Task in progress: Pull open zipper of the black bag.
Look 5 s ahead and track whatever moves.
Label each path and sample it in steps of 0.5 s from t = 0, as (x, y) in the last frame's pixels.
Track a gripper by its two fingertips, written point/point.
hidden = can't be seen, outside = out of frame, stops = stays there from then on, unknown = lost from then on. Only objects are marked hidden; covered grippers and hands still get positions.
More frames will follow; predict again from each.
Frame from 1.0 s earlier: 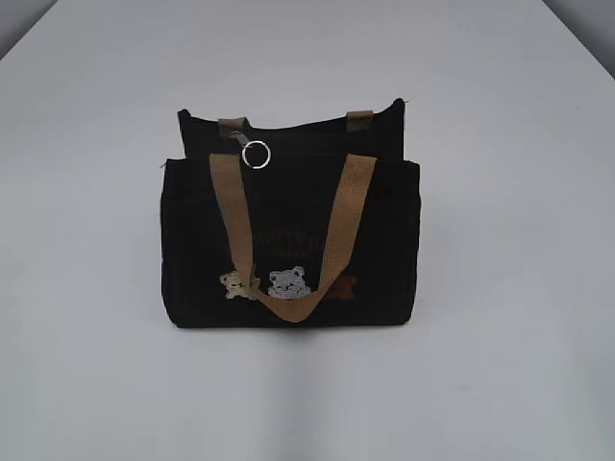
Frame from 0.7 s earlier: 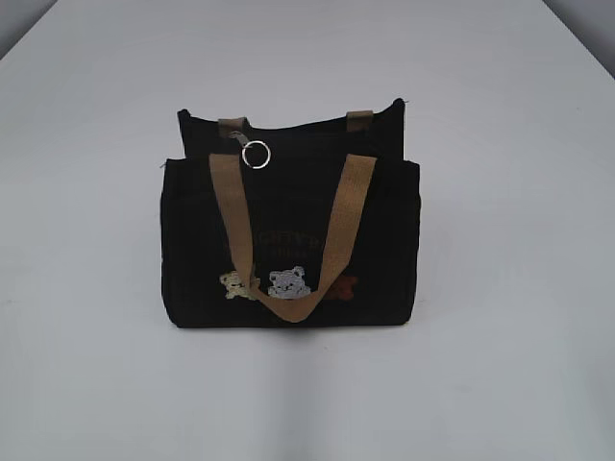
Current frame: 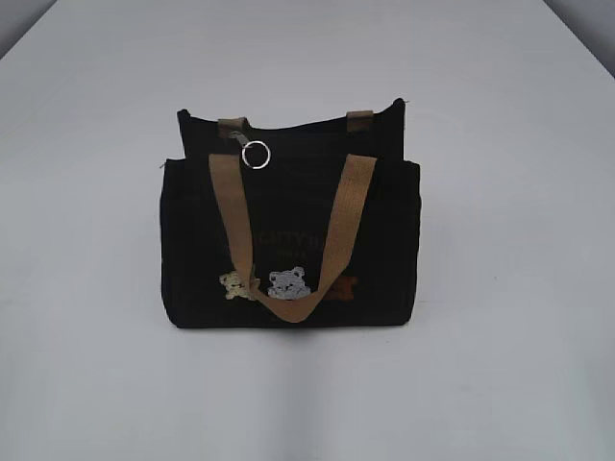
metal zipper pull with ring: (252, 150) (252, 150) (252, 150) (251, 148) (251, 146) (250, 144) (329, 135) (377, 145) stops
robot's left gripper: outside outside/(25, 153) (155, 233)/(178, 265) (206, 239)/(209, 246) (209, 240)/(210, 242) (209, 241)/(210, 243) (210, 241)/(211, 243) (180, 234)/(202, 250) (30, 233)/(65, 238) outside outside
robot's right gripper: outside outside (222, 76)/outside (520, 187)/(550, 152) (277, 144)/(299, 108) (248, 155)/(251, 148) (362, 136)/(362, 136) (404, 162)/(433, 159) (592, 268)/outside outside outside

